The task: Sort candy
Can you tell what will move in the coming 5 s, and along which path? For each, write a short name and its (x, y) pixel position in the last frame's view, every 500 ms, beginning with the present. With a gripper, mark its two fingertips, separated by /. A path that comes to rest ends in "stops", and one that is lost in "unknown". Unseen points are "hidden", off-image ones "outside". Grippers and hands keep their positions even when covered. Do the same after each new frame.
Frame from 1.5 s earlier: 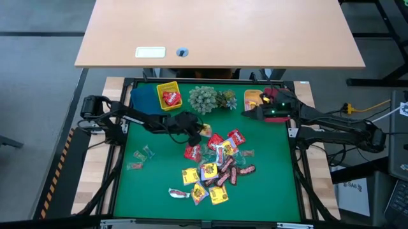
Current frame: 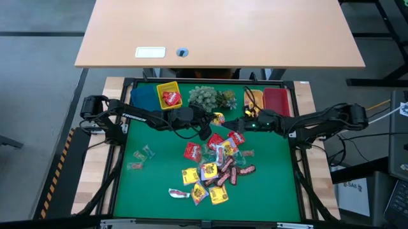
yellow candy packet: (217, 118) (218, 119) (218, 119) (222, 115) (238, 105) (252, 100) (252, 103) stops
robot's left gripper: (216, 117)/(216, 117) (216, 117)/(216, 117) (216, 118)/(216, 118) (214, 117)/(216, 122) (214, 119)/(216, 124) (214, 123)/(216, 129) (210, 136)/(211, 142) (200, 153)/(201, 159) (195, 158)/(196, 163) stops
robot's right gripper: (221, 124)/(222, 123) (222, 123)/(222, 123) (222, 123)/(222, 123) (224, 120)/(224, 120) (241, 103)/(241, 103) (256, 101)/(256, 101) stops

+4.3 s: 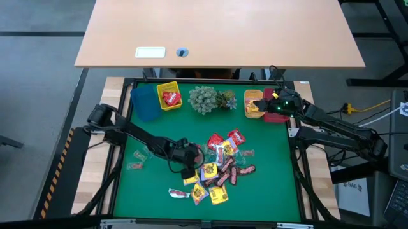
robot's left gripper: (195, 158)/(196, 163) (196, 158)/(196, 161) (196, 159)/(196, 159) (193, 148)/(193, 148) (163, 120)/(163, 120) (149, 102)/(149, 102) (144, 98)/(147, 99) (144, 99)/(149, 102) stops
robot's right gripper: (254, 102)/(257, 102) (254, 102)/(258, 103) (254, 102)/(258, 103) (254, 102)/(258, 103) (254, 102)/(258, 103) (254, 102)/(258, 103) (254, 102)/(258, 103) (250, 108)/(252, 108) (246, 127)/(248, 125) (248, 133)/(252, 132) (241, 140)/(246, 139)

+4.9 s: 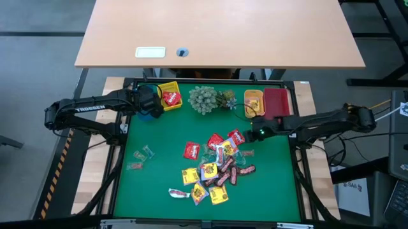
red Skittles packet: (237, 137) (235, 137) (234, 137) (231, 137) (228, 137) (226, 137) (225, 137) (225, 137) (224, 137) stops
robot's left gripper: (146, 99)/(151, 101) (147, 100)/(152, 102) (152, 100)/(157, 103) (161, 101)/(166, 104) (175, 107)/(179, 111) (201, 126)/(202, 132) (215, 132)/(217, 138) (219, 128)/(221, 134) (222, 130)/(224, 136) (222, 131)/(224, 137) (224, 137)/(224, 144)
robot's right gripper: (244, 139)/(248, 138) (239, 141)/(244, 140) (238, 140)/(240, 139) (239, 139)/(239, 139) (233, 140)/(233, 140) (231, 140)/(231, 140) (231, 141)/(231, 141) (230, 141)/(230, 141) (230, 141)/(230, 141) (230, 142)/(230, 142) (229, 145)/(229, 145)

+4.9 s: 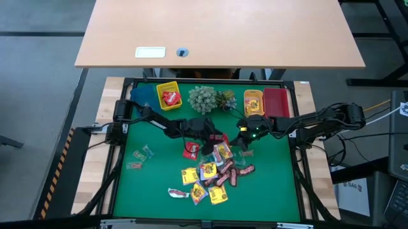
red Skittles packet: (224, 140) (225, 143) (225, 144) (225, 144) (224, 147) (225, 149) (226, 152) (226, 154) (226, 154) (226, 152) (227, 145)
robot's left gripper: (224, 136)/(224, 143) (226, 140)/(225, 146) (225, 135)/(226, 142) (225, 135)/(226, 142) (231, 132)/(231, 139) (233, 132)/(233, 139) (230, 141)/(228, 148) (228, 146)/(225, 153) (227, 150)/(225, 155) (227, 151)/(227, 151) (226, 144)/(226, 144)
robot's right gripper: (229, 145)/(229, 145) (230, 148)/(230, 148) (230, 148)/(230, 148) (230, 149)/(230, 149) (229, 148)/(229, 148) (229, 151)/(229, 151) (231, 153)/(231, 153) (229, 152)/(229, 152) (228, 150)/(228, 150) (228, 150)/(228, 150) (230, 150)/(229, 147)

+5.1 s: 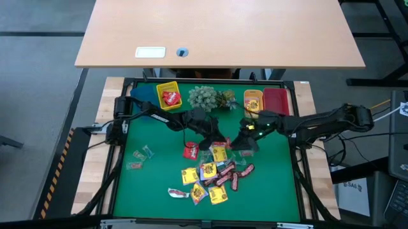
red Skittles packet: (228, 143) (225, 129) (198, 110) (176, 96) (178, 97) stops
robot's left gripper: (226, 142)/(226, 142) (222, 127)/(222, 127) (187, 95)/(187, 95) (168, 92)/(168, 92) (163, 92)/(165, 94) (169, 91)/(173, 95) (175, 98)/(179, 102) (177, 102)/(181, 106) (179, 103)/(182, 107) (188, 107)/(191, 112) (199, 118)/(200, 124)
robot's right gripper: (232, 149)/(231, 146) (243, 147)/(241, 144) (244, 146)/(244, 143) (244, 145)/(245, 141) (244, 145)/(245, 142) (244, 146)/(246, 143) (248, 153)/(252, 149) (249, 154)/(253, 149) (249, 156)/(252, 152) (250, 156)/(251, 155) (247, 156)/(247, 155)

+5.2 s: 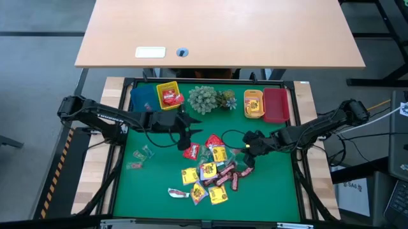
clear-wrapped red hard candy: (237, 151) (227, 148) (224, 148) (222, 148) stops
robot's left gripper: (202, 124)/(203, 131) (209, 138)/(208, 146) (217, 147)/(215, 154) (217, 147)/(216, 154) (218, 145)/(217, 152) (217, 150)/(217, 151) (217, 150)/(217, 150) (217, 151)/(217, 151) (217, 148)/(216, 152) (217, 149)/(216, 153) (217, 149)/(217, 150)
robot's right gripper: (240, 151)/(240, 151) (230, 149)/(230, 149) (227, 149)/(227, 149) (225, 149)/(225, 148) stops

